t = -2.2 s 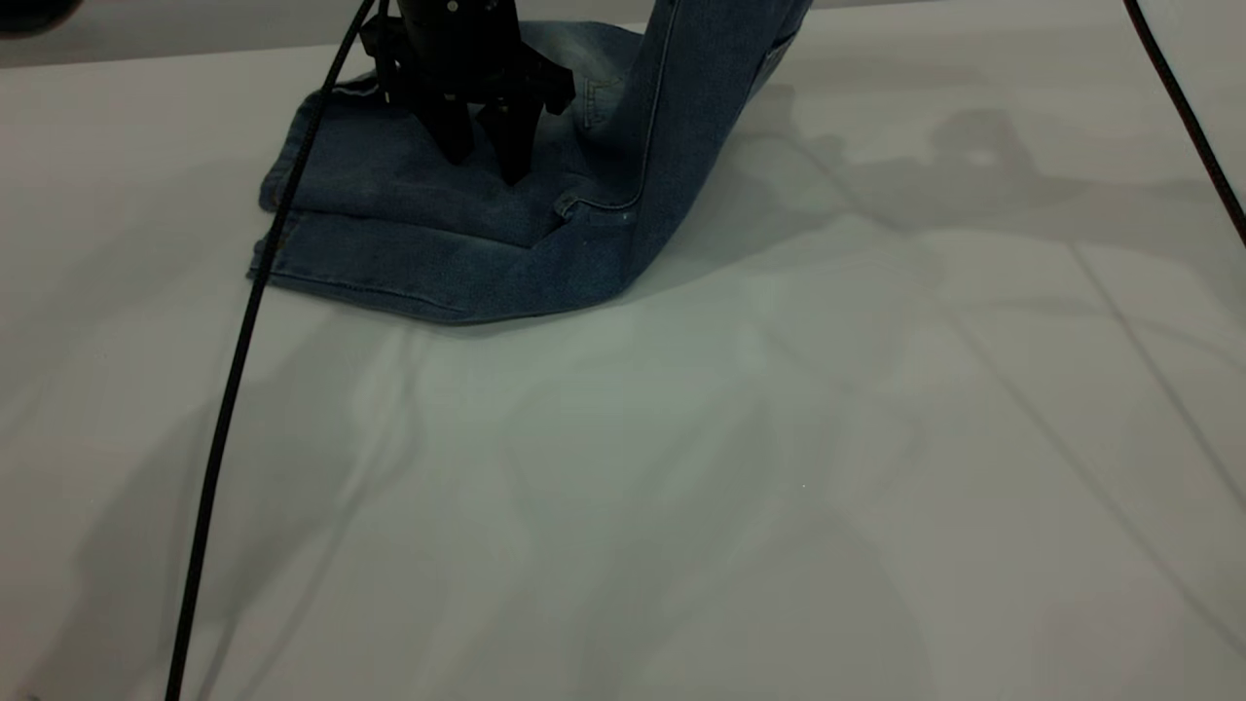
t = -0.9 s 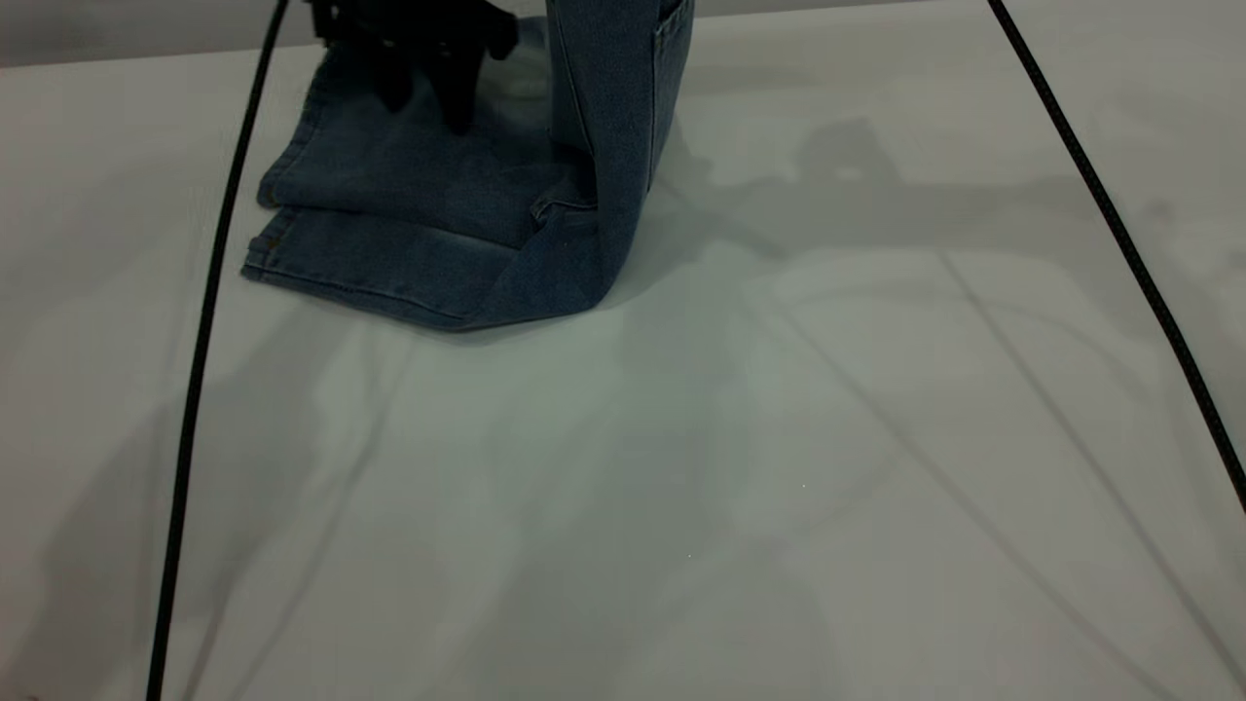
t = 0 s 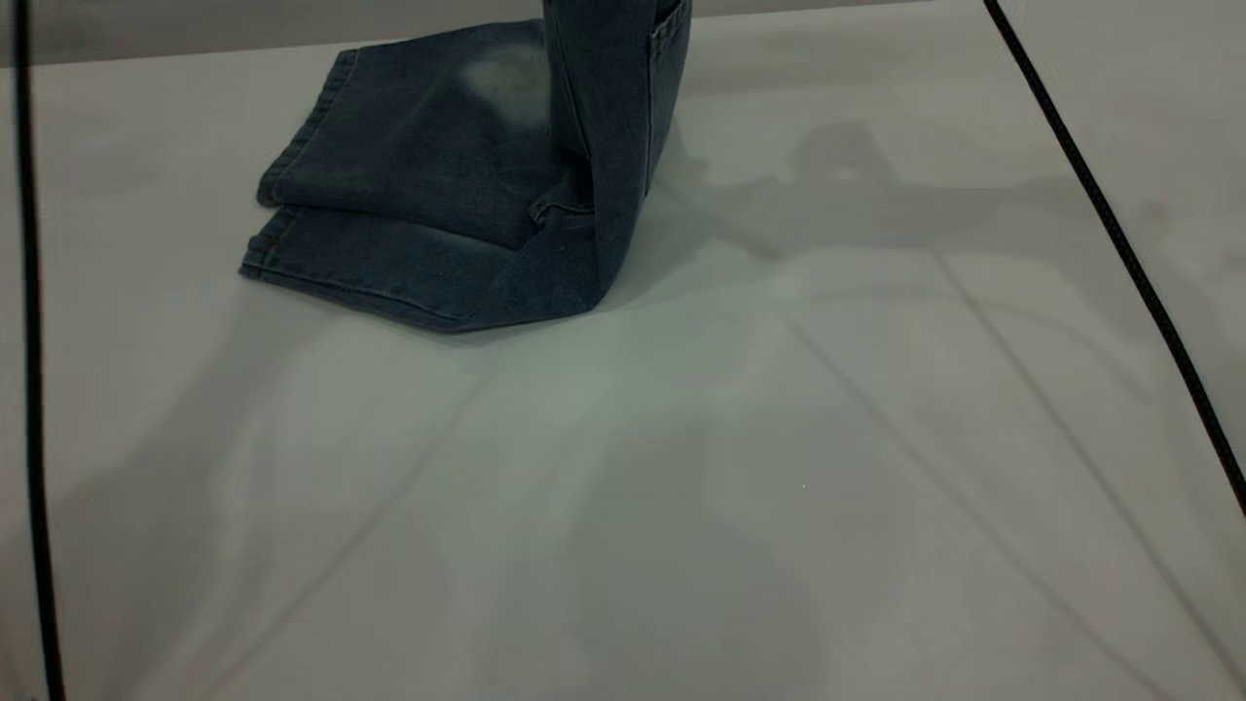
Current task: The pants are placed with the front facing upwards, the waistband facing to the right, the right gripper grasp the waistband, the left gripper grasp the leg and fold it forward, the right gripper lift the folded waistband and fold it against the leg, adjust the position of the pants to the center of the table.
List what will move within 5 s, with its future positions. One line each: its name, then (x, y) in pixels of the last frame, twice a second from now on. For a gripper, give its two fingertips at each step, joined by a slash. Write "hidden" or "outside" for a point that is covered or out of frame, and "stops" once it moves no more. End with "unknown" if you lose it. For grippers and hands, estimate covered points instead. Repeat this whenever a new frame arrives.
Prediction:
blue denim pants: (495, 164) (480, 167) (473, 172) (465, 178) (447, 186) (444, 187) (444, 187) (444, 187) (444, 187) (452, 186) (551, 222)
robot's left gripper: outside outside outside outside outside outside outside outside (455, 121)/(506, 136) (467, 187)/(515, 202) (589, 226)/(639, 243)
robot's right gripper: outside outside outside (357, 52)/(370, 61) (325, 27)/(398, 79) outside outside outside outside outside outside

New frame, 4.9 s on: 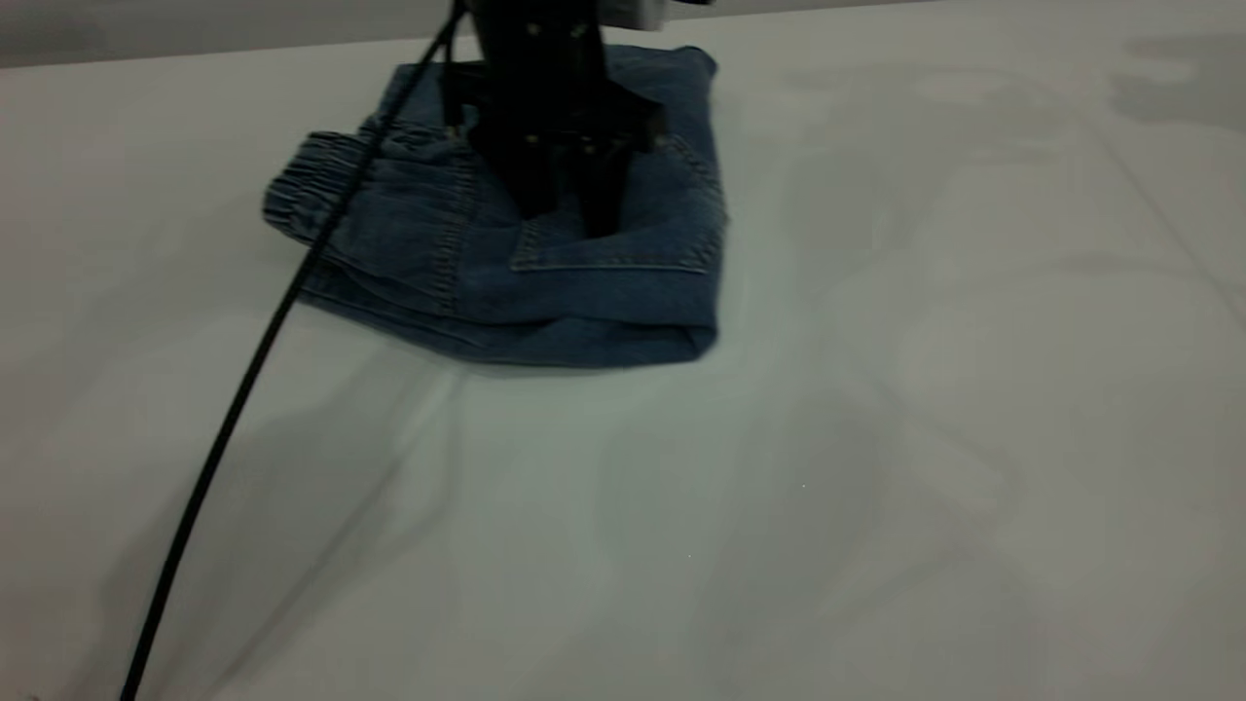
blue denim pants: (522, 210) (645, 261) (666, 273) (683, 278) (683, 278) (683, 278) (683, 278) (683, 278) (683, 278) (694, 283) (731, 300)
robot's left gripper: (558, 216)/(608, 231) (677, 261)/(733, 279) (699, 270)/(755, 289) (713, 292)/(779, 297) (716, 283)/(783, 282) (716, 125)/(771, 147) (667, 189)/(702, 226) (667, 237)/(702, 273) (661, 257)/(715, 279) (664, 267)/(726, 278) (729, 296)/(794, 308)

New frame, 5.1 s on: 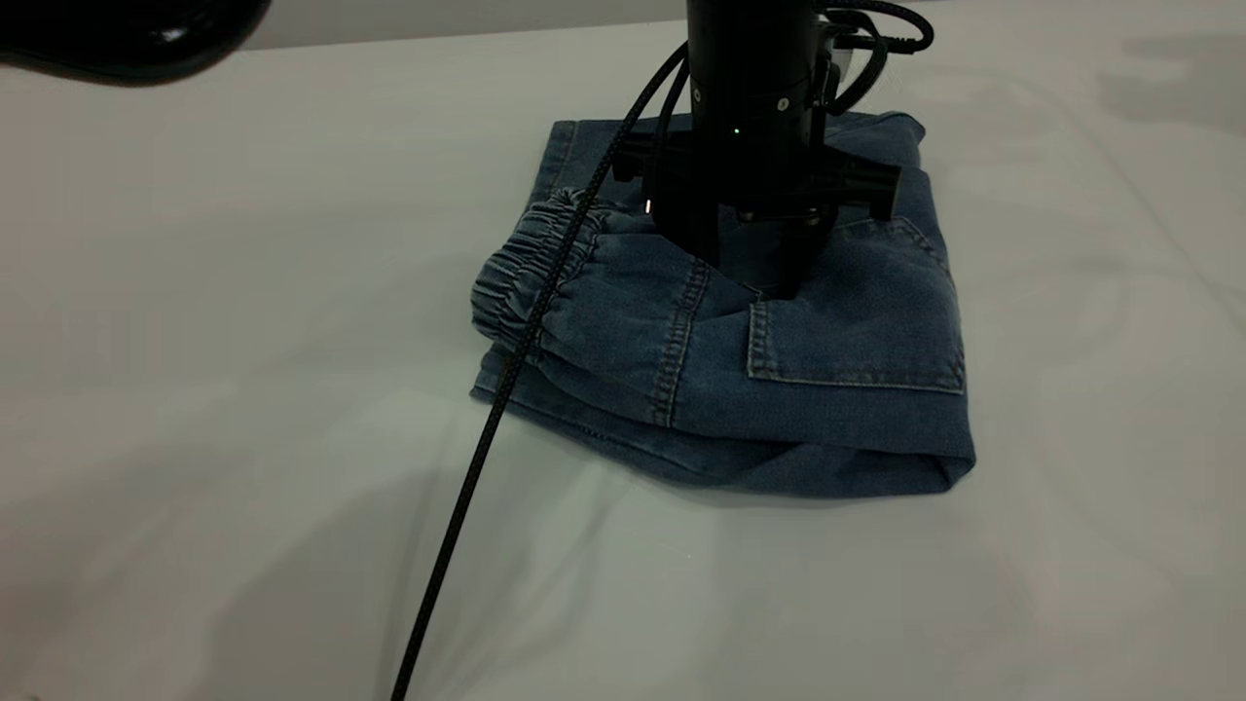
robot's left gripper: (730, 290)/(795, 302) (751, 139)/(819, 154) outside outside outside outside outside outside outside outside outside

